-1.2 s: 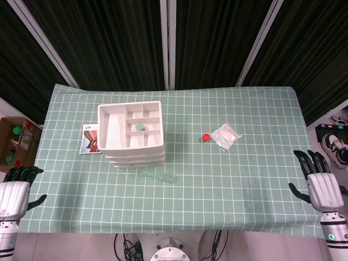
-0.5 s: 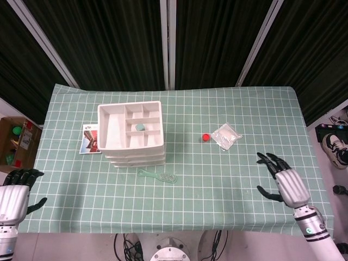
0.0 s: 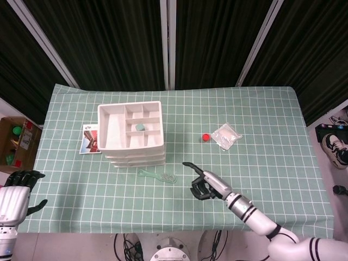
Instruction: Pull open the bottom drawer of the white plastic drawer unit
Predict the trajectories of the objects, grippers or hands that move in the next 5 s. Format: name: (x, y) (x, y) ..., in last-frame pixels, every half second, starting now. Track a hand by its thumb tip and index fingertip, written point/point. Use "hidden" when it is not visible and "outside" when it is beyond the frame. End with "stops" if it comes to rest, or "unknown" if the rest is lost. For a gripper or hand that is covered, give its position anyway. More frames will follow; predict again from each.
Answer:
clear plastic drawer: (137, 148) (137, 148) (137, 148) (137, 148) (136, 150) (137, 157) (137, 158) (137, 158) (138, 163) (142, 174) (145, 181)
small white die: hidden hidden hidden hidden hidden hidden hidden hidden hidden (137, 172) (141, 181)
left robot hand: (47, 201)/(45, 176) (44, 200)/(42, 175) (41, 199)/(39, 175) (40, 199)/(37, 175) (40, 200)/(37, 175) (41, 200)/(39, 175) stops
right robot hand: (191, 189)/(183, 163) (158, 183)/(150, 162) (142, 179)/(135, 161) (136, 177)/(128, 160) (138, 178)/(129, 163) (146, 189)/(134, 178) (158, 189)/(143, 177) (163, 181)/(148, 168) (166, 178)/(152, 167) (172, 186)/(160, 181) (176, 191)/(162, 182)

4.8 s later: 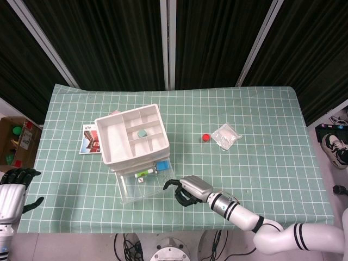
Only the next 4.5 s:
green and white glue stick: (144, 173) (145, 178) (145, 178) (145, 178) (144, 178) (144, 179) (142, 179) (149, 177) (180, 165) (210, 163)
small white die: (140, 180) (141, 182) (141, 182) (141, 182) (141, 183) (141, 184) (141, 184) (142, 188) stops
right robot hand: (176, 191)/(164, 189) (176, 191)/(159, 172) (159, 184)/(148, 174) (153, 183)/(147, 175) (151, 182)/(148, 176) (153, 182)/(150, 176) (150, 181)/(147, 175) (156, 177)/(152, 172) (187, 165)/(184, 160) (216, 166)/(213, 159)

